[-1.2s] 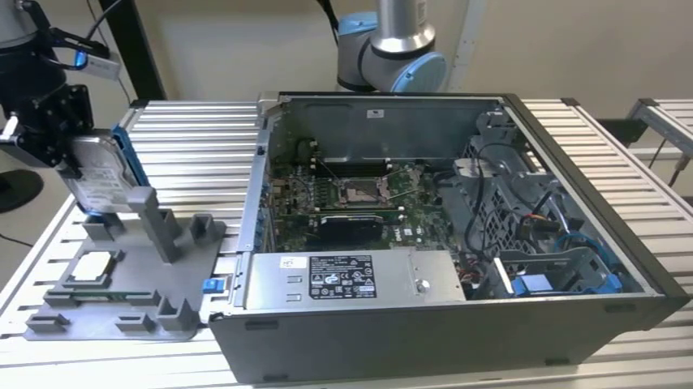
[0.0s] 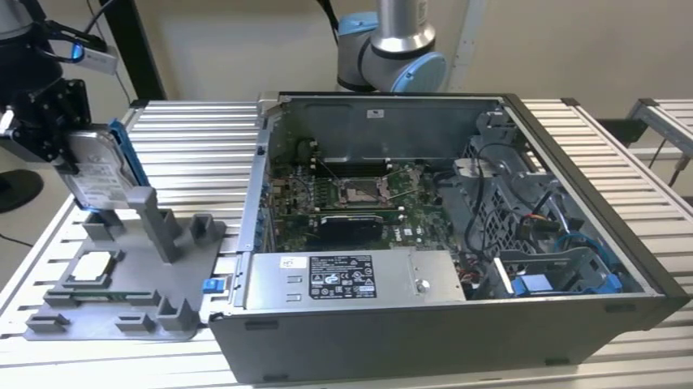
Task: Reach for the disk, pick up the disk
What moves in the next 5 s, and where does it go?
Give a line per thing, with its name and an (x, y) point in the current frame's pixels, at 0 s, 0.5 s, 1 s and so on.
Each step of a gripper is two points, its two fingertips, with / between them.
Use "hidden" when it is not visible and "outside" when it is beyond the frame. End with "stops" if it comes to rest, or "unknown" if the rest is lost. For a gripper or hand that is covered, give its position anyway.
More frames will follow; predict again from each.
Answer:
hard disk in blue caddy: (103, 168) (102, 166) (101, 164) (101, 162) (100, 160) (99, 158) (98, 156) (97, 155) (96, 153) stops
black two-finger gripper: (71, 172)/(77, 163) (70, 170)/(76, 161) (69, 168)/(75, 159) (68, 166)/(74, 157) (67, 164)/(73, 155) (66, 162)/(71, 153) (64, 160)/(70, 152) (63, 159)/(69, 150) (63, 157)/(68, 149) stops

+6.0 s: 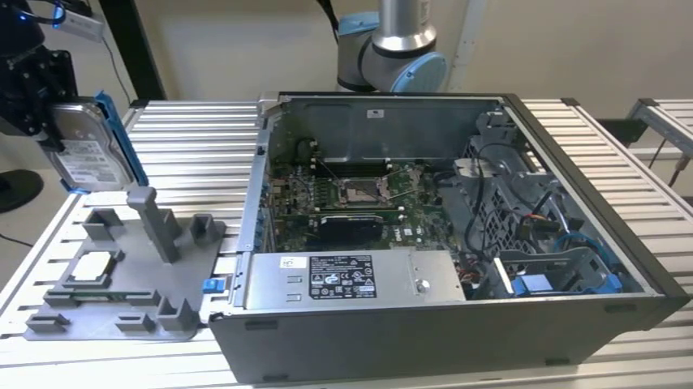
hard disk in blue caddy: (93, 146) (92, 145) (92, 144) (91, 142) (91, 140) (90, 138) (88, 137) (88, 135) stops
black two-finger gripper: (57, 149)/(63, 140) (57, 148)/(62, 140) (56, 147)/(62, 138) (56, 146)/(61, 138) (54, 145)/(60, 136) (53, 143)/(58, 134) (52, 141)/(57, 132) (51, 139)/(56, 131) (50, 138)/(55, 129) stops

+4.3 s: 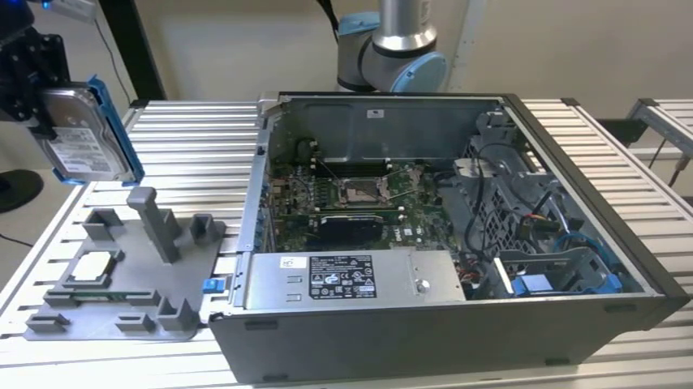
hard disk in blue caddy: (87, 132) (86, 131) (86, 130) (83, 126) (81, 122) (79, 118) (74, 108) (66, 94) (57, 79) (47, 60) (36, 40)
black two-finger gripper: (49, 137)/(54, 129) (48, 136)/(53, 127) (47, 134)/(52, 125) (44, 130)/(49, 121) (41, 126)/(46, 117) (38, 122)/(43, 113) (31, 113)/(38, 105) (22, 98)/(29, 90) (11, 82)/(18, 75) (1, 66)/(9, 58) outside

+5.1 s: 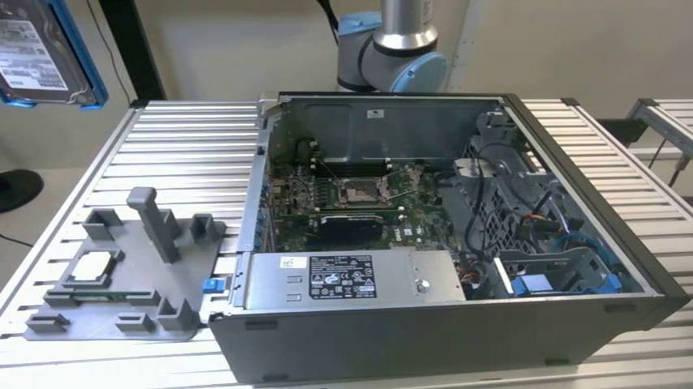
hard disk in blue caddy: (34, 36) (27, 23) (26, 15) (35, 14) (43, 13) (52, 12) (62, 11) (82, 11) (102, 11) (123, 11) (142, 11)
black two-finger gripper: outside outside outside outside outside outside (8, 5)/(17, 0) (30, 5)/(39, 0) (52, 5)/(61, 0) (74, 6)/(82, 1) (96, 7)/(104, 1)

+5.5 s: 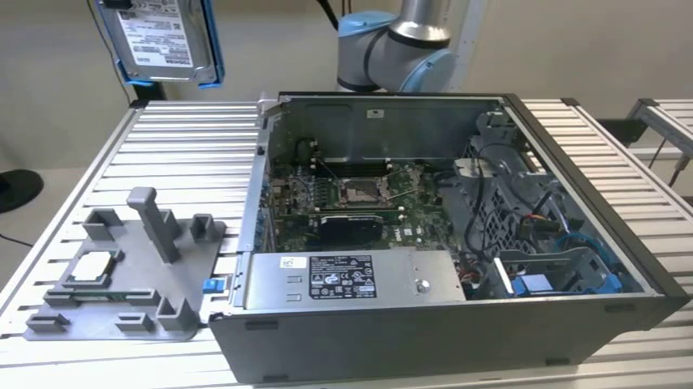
hard disk in blue caddy: (161, 11) (181, 11) (200, 11) (218, 11) (239, 11) (257, 11) (273, 11) (290, 12) (307, 12) (324, 12) (341, 12)
black two-finger gripper: (118, 8)/(125, 1) (140, 8)/(145, 2) (161, 9)/(166, 2) (182, 9)/(186, 2) (205, 9)/(209, 3) (225, 10)/(228, 3) (243, 10)/(246, 4) (262, 11)/(264, 4) (280, 11)/(282, 4) (297, 11)/(299, 5) (315, 12)/(316, 5)

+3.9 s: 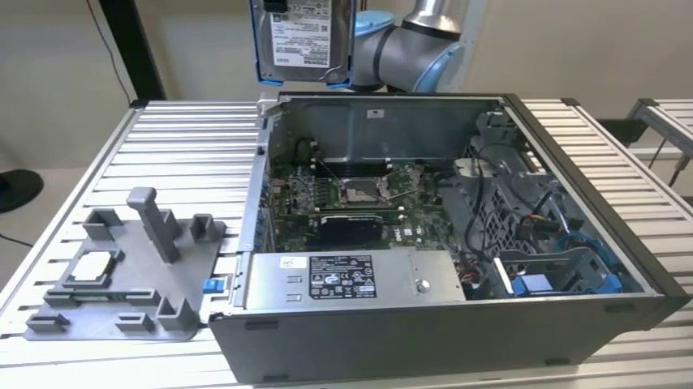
hard disk in blue caddy: (303, 12) (320, 12) (337, 12) (354, 13) (371, 13) (387, 13) (402, 13) (418, 13) (432, 13) (446, 14) (459, 14)
black two-finger gripper: (276, 11)/(278, 4) (294, 11)/(296, 5) (312, 12)/(313, 5) (329, 12)/(330, 6) (347, 13)/(347, 6) (363, 13)/(363, 6) (379, 13)/(378, 7) (395, 14)/(393, 7) (410, 14)/(408, 8) (425, 15)/(422, 8) (439, 15)/(436, 8)

